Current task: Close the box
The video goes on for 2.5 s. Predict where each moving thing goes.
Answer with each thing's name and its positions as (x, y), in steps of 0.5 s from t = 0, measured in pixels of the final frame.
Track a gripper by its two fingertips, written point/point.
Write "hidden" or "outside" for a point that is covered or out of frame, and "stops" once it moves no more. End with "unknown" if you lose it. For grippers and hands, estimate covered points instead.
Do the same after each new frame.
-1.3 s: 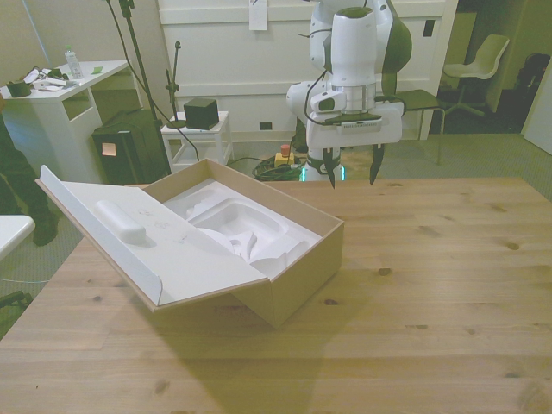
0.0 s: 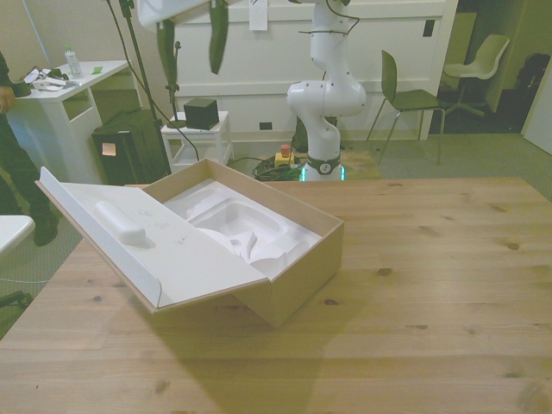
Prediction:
cardboard box with hinged lid: (204, 238) (204, 238) (204, 238) (214, 231) (225, 224) (233, 218)
robot gripper: (172, 85)/(215, 74) (68, 91)/(97, 86) (5, 152)/(25, 154) (71, 165)/(100, 162) (137, 179)/(176, 170) (190, 190)/(236, 176)

